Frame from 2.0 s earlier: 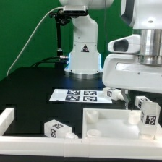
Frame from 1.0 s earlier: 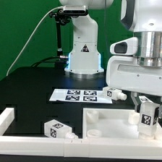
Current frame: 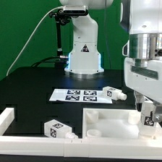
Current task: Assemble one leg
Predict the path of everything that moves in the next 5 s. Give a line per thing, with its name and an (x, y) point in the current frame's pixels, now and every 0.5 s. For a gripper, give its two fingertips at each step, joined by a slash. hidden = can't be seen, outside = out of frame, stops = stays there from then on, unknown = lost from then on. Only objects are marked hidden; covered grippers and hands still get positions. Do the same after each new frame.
gripper: (143, 111)/(153, 119) (140, 111)/outside (133, 114)/outside (142, 114)/(156, 116) (142, 114)/(155, 117) (144, 114)/(154, 118) (152, 115)/(152, 119) (150, 114)/(157, 122) (144, 114)/outside (136, 115)/outside (142, 116)/(154, 119)

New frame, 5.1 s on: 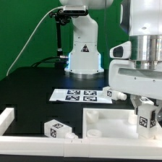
gripper: (143, 115)/(154, 119) (147, 116)/(151, 120) (140, 113)/(161, 119) (135, 114)/outside (139, 117)/outside (143, 117)/(156, 119) (145, 116)/(151, 120) (141, 115)/(158, 120) (134, 114)/outside (133, 115)/outside (141, 115)/(155, 117)

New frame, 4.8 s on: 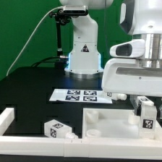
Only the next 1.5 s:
gripper: (137, 115)/(159, 117) (142, 115)/(155, 117) (145, 114)/(153, 118) (147, 114)/(152, 118)

